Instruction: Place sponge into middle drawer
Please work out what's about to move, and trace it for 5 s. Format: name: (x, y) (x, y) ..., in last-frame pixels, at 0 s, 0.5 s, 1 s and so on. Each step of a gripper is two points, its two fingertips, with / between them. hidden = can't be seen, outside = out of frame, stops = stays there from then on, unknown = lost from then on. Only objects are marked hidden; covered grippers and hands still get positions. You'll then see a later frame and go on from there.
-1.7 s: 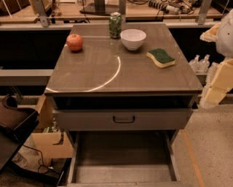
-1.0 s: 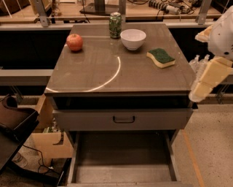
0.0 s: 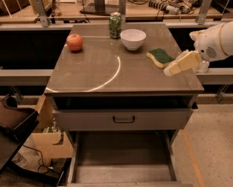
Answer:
green and yellow sponge: (161, 58) (161, 58) (161, 58) (161, 58) (161, 58) (161, 58) (161, 58) (161, 58) (158, 58) (154, 58) (153, 59)
white robot gripper with yellow fingers: (166, 72)/(190, 34) (163, 69)/(189, 35) (158, 67)/(186, 36) (154, 65)/(182, 37) (150, 64)/(179, 37) (150, 66)/(178, 41) (150, 68)/(178, 45) (150, 70)/(174, 51) (149, 69)/(168, 55) (150, 68)/(163, 56) (150, 67)/(162, 56)

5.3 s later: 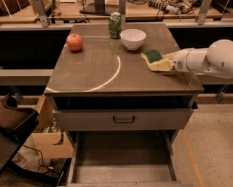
green and yellow sponge: (153, 59) (156, 57) (168, 53) (186, 52) (205, 63) (221, 80) (232, 103) (232, 110) (226, 133) (216, 154) (200, 158)
white robot gripper with yellow fingers: (150, 67)/(162, 56) (155, 66)/(166, 55) (167, 62)/(179, 50) (187, 62)/(198, 49) (207, 74)/(217, 59) (224, 93)/(230, 75) (232, 117)/(232, 99) (232, 125)/(232, 106) (231, 150)/(232, 130) (223, 171)/(227, 150) (205, 174)/(209, 153)

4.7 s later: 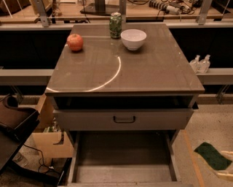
green and yellow sponge: (212, 157) (194, 158) (184, 158) (177, 157) (168, 154) (157, 150) (146, 150) (136, 152) (129, 153) (126, 154) (127, 155)
white robot gripper with yellow fingers: (218, 175)/(222, 153) (199, 174)/(202, 153) (189, 173)/(191, 152) (182, 172)/(185, 151) (173, 166)/(174, 147) (160, 159)/(161, 142) (149, 160)/(151, 143) (140, 162)/(142, 145) (133, 163)/(135, 146) (129, 163)/(131, 147) (128, 165)/(131, 147)

